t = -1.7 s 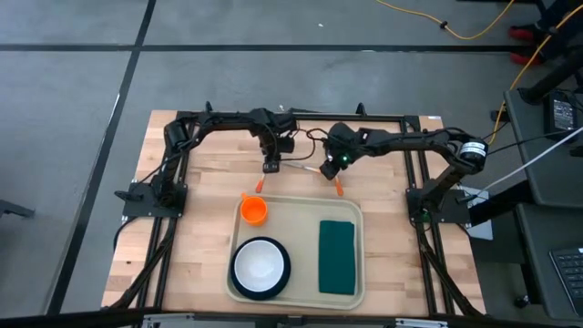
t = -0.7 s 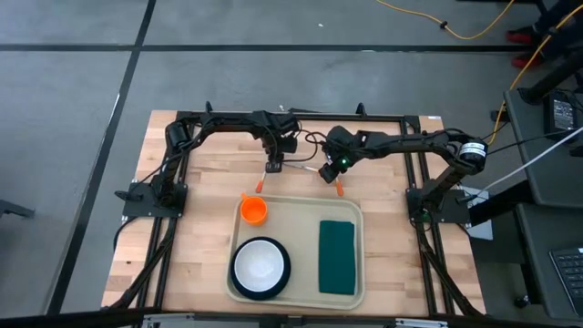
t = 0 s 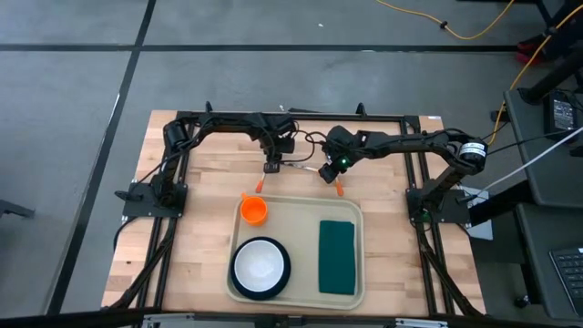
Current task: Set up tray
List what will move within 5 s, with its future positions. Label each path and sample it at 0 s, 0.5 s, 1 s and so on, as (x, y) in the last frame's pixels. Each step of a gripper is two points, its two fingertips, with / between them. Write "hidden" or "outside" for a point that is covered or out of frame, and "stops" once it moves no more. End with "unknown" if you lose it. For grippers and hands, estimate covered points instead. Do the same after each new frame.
robot's right gripper: (320, 175)/(324, 172) (327, 176)/(331, 173) (330, 181)/(332, 175) (328, 177)/(330, 170) (330, 181)/(332, 169) (330, 178)/(332, 168) (333, 173)/(335, 162) (329, 176)/(331, 165) (332, 174)/(334, 166) (334, 171)/(334, 168) (329, 165)/(330, 162)

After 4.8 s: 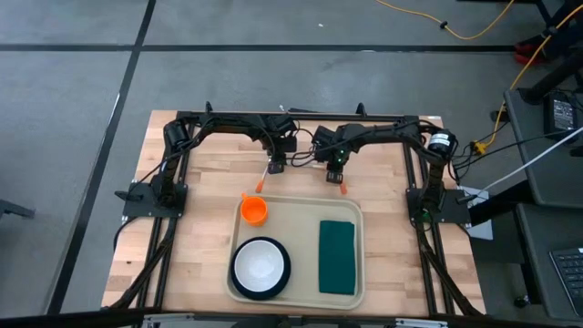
robot's right gripper: (332, 170)/(333, 166) (329, 165)/(329, 164) (337, 174)/(338, 168) (335, 169)/(337, 161) (332, 167)/(333, 159) (336, 166)/(337, 158) (336, 167)/(336, 158) (333, 166)/(333, 157) (337, 165)/(337, 157) (340, 159)/(341, 150) (332, 158)/(331, 149)

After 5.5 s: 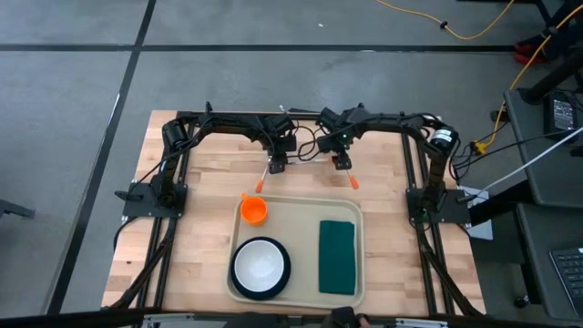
robot's left gripper: (286, 164)/(286, 164) (286, 164)/(286, 164) (287, 164)/(287, 164) (287, 164)/(287, 164) (287, 165)/(287, 165) (287, 165)/(287, 165) (287, 166)/(287, 166) (287, 166)/(287, 166) (285, 168)/(285, 168) (287, 177)/(287, 177) (289, 181)/(289, 181)
robot's right gripper: (334, 162)/(332, 150) (334, 164)/(332, 154) (333, 164)/(333, 160) (333, 165)/(332, 162) (331, 166)/(331, 164) (332, 167)/(331, 163) (335, 169)/(334, 164) (331, 169)/(330, 164) (330, 171)/(329, 166) (332, 167)/(331, 161) (332, 167)/(332, 162)

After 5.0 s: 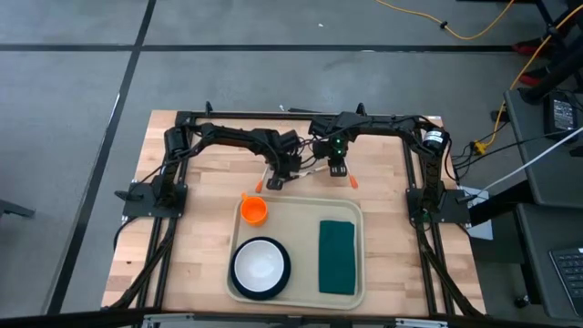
robot's right gripper: (332, 167)/(332, 162) (329, 169)/(328, 164) (331, 170)/(329, 159) (334, 175)/(333, 171) (338, 178)/(338, 175) (340, 177)/(339, 175) (337, 174)/(336, 172) (342, 176)/(343, 171) (342, 171)/(343, 166) (344, 179)/(344, 168) (346, 181)/(347, 170)

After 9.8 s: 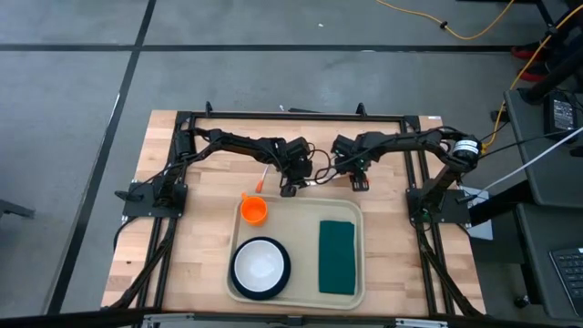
robot's right gripper: (353, 179)/(352, 169) (354, 179)/(353, 173) (354, 178)/(354, 174) (352, 172)/(352, 171) (356, 170)/(356, 169) (362, 175)/(362, 174) (359, 181)/(359, 180) (354, 185)/(354, 184) (345, 180)/(345, 179) (357, 170)/(357, 168) (363, 176)/(364, 169)

